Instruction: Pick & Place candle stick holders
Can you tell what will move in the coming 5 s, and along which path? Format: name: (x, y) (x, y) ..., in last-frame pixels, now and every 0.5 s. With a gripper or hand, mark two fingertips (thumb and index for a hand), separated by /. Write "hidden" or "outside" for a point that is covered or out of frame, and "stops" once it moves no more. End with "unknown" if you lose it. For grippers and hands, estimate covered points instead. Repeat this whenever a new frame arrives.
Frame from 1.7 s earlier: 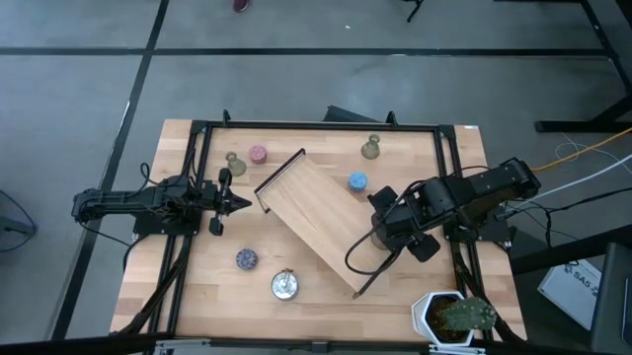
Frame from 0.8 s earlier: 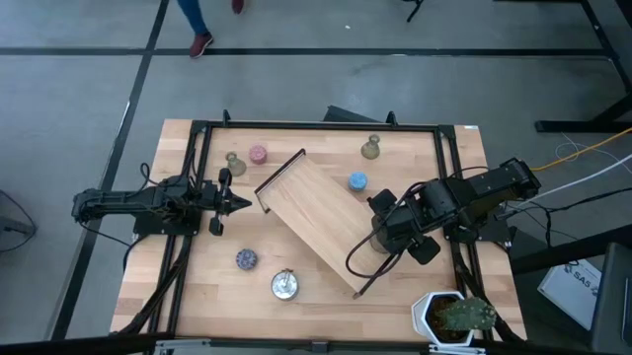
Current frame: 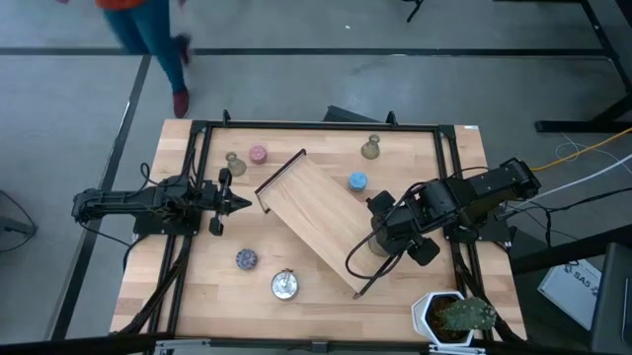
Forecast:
passerby's hand: (180, 5)/(182, 13) (113, 67)/(121, 76) (80, 118)/(90, 125) (51, 205)/(65, 212) (26, 273)/(44, 273) outside outside outside outside outside outside
robot's right gripper: (400, 248)/(380, 225) (400, 249)/(379, 225) (403, 238)/(384, 212) (400, 214)/(388, 185) (396, 192)/(390, 162) (392, 180)/(391, 152) (386, 182)/(388, 155) (378, 187)/(381, 161) (371, 189)/(374, 164) (365, 190)/(369, 165) (364, 193)/(368, 169)

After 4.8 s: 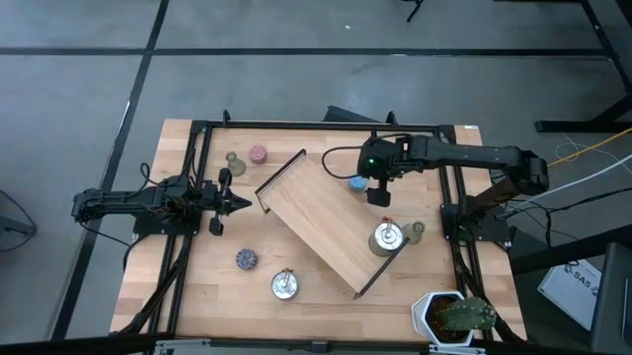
robot's right gripper: (366, 192)/(369, 167) (363, 195)/(366, 171) (365, 192)/(369, 169) (374, 189)/(378, 166) (392, 199)/(395, 176) (404, 208)/(405, 184) (412, 216)/(411, 192) (413, 221)/(411, 196) (415, 229)/(409, 204) (418, 230)/(414, 205) (418, 229)/(416, 204)

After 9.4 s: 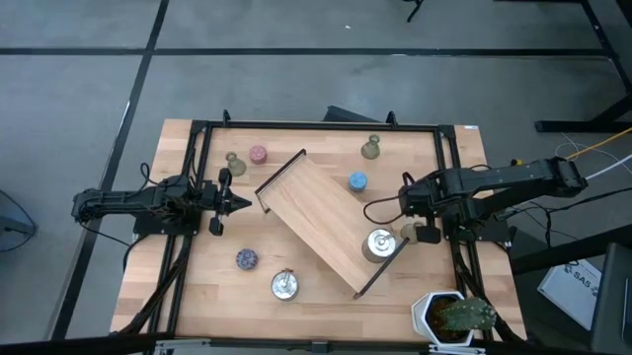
green glass candlestick holder: (412, 232) (412, 231) (412, 230) (412, 229) (412, 228) (412, 227) (416, 219) (416, 202) (403, 188) (383, 176) (365, 167)
robot's right gripper: (418, 233)/(418, 209) (418, 235)/(418, 211) (418, 234)/(418, 213) (418, 231)/(418, 215) (417, 229)/(418, 217) (418, 229)/(418, 218) (419, 222)/(420, 211) (424, 205)/(427, 194) (407, 188)/(411, 178) (387, 174)/(389, 163) (370, 167)/(371, 156)

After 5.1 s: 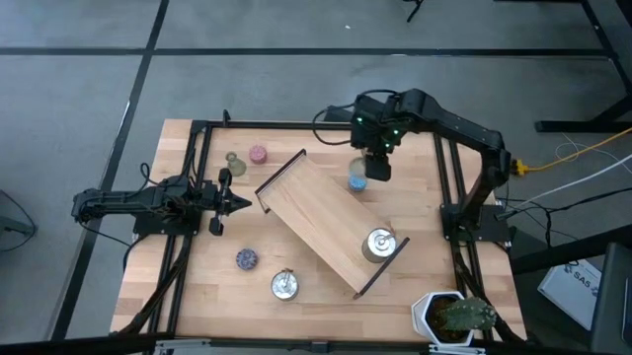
green glass candlestick holder: (361, 166) (355, 173) (349, 180) (337, 180) (329, 189) (328, 199) (329, 191) (323, 193) (322, 191) (327, 186) (333, 184)
robot's right gripper: (367, 165)/(368, 154) (360, 172)/(358, 160) (356, 179)/(354, 167) (345, 181)/(343, 168) (337, 189)/(335, 177) (336, 198)/(335, 186) (338, 193)/(336, 180) (333, 194)/(331, 181) (332, 199)/(330, 186) (339, 189)/(337, 175) (344, 185)/(343, 171)

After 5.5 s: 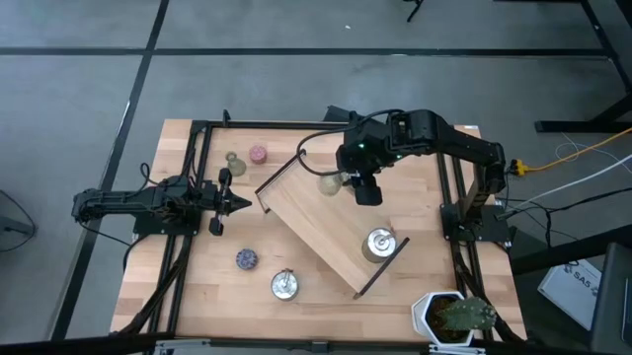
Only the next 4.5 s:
green glass candlestick holder: (333, 183) (333, 184) (336, 187) (337, 195) (335, 203) (333, 206) stops
robot's right gripper: (344, 184)/(343, 170) (344, 185)/(343, 172) (347, 187)/(346, 173) (346, 195)/(344, 182) (343, 202)/(340, 190) (341, 206)/(338, 194) stops

